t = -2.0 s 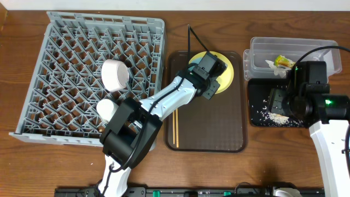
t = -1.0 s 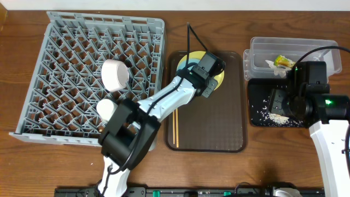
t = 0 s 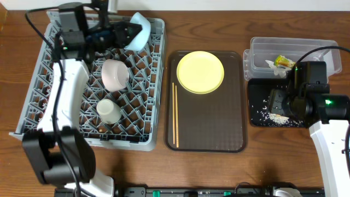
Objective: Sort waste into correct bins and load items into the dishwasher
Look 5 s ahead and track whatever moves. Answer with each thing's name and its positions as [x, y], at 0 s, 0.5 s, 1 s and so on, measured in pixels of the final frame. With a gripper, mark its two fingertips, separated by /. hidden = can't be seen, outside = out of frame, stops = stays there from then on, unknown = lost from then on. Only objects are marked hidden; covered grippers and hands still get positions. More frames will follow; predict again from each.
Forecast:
light blue bowl: [138, 32] [136, 41] [135, 42] [134, 43] [133, 45] [131, 46] [129, 47] stops
robot's left gripper: [140, 26]/[141, 26] [133, 34]/[134, 34] [132, 30]/[132, 29] [131, 28]/[131, 28] [133, 28]/[133, 28] [121, 34]/[122, 30] [104, 31]/[106, 23] [125, 53]/[144, 45] [162, 93]/[187, 94] [172, 108]/[192, 110] [172, 112]/[190, 114]

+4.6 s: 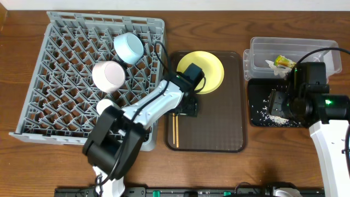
wooden chopstick: [177, 116] [178, 116] [179, 116] [179, 116] [179, 116] [179, 116] [180, 117] [184, 117] [184, 114] [170, 103] [151, 89]
robot's left gripper: [172, 110]/[191, 112] [172, 112]/[191, 115] [178, 116]/[196, 120] [176, 112]/[195, 116] [181, 113]/[199, 117] [180, 115]/[198, 119] [179, 114]/[197, 119] [184, 118]/[195, 121] [186, 121]/[187, 121] [171, 96]/[172, 96] [150, 88]/[151, 88]

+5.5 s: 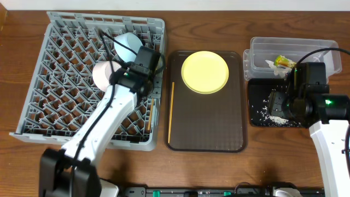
yellow plate: [205, 72] [205, 72] [204, 73] [203, 73] [203, 73] [203, 73] [203, 73] [203, 73] [203, 73] [203, 73] [189, 87]
wooden chopstick: [171, 113] [171, 113] [170, 113] [172, 113] [168, 106] [157, 93] [154, 94] [152, 100] stops
robot's left gripper: [145, 84]/[156, 86] [171, 98]/[182, 101] [170, 108]/[181, 110] [173, 109]/[177, 110] [175, 113]/[175, 113] [162, 85]/[163, 85] [147, 84]/[149, 85] [150, 71]/[166, 75] [197, 70]/[211, 81] [207, 88]/[218, 98] [209, 102]/[210, 103]

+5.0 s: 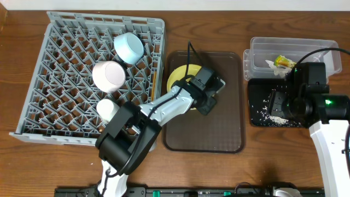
yellow plate: [189, 87] [199, 77] [165, 58] [154, 56] [158, 57] [156, 65] [152, 74] stops
robot's left gripper: [209, 102]/[210, 103] [216, 84]/[216, 84] [169, 50]/[169, 50] [159, 49]/[159, 49] [163, 43]/[163, 43] [157, 53]/[158, 53] [135, 59]/[151, 55] [109, 100]/[133, 96] [103, 112]/[129, 112] [87, 134]/[120, 137] [87, 134]/[120, 138]
robot's right gripper: [270, 105]/[289, 110] [270, 105]/[289, 110] [269, 105]/[289, 110] [269, 105]/[289, 110] [269, 106]/[289, 110] [269, 106]/[289, 110] [266, 97]/[286, 101] [249, 92]/[273, 90] [256, 109]/[286, 108] [261, 122]/[293, 119] [259, 128]/[291, 126]

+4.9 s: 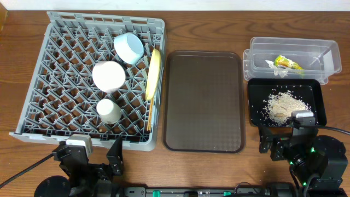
robot's left gripper: [87, 134]/[120, 138] [87, 134]/[120, 138] [87, 134]/[121, 138] [87, 134]/[121, 138] [87, 134]/[121, 138] [87, 134]/[121, 138] [87, 134]/[121, 138] [86, 133]/[118, 132] [95, 111]/[124, 110] [99, 111]/[126, 111] [99, 111]/[126, 111]
robot's right gripper: [260, 125]/[292, 122] [260, 136]/[291, 134] [258, 119]/[292, 113] [247, 115]/[278, 108] [252, 113]/[283, 110] [257, 112]/[288, 111] stops

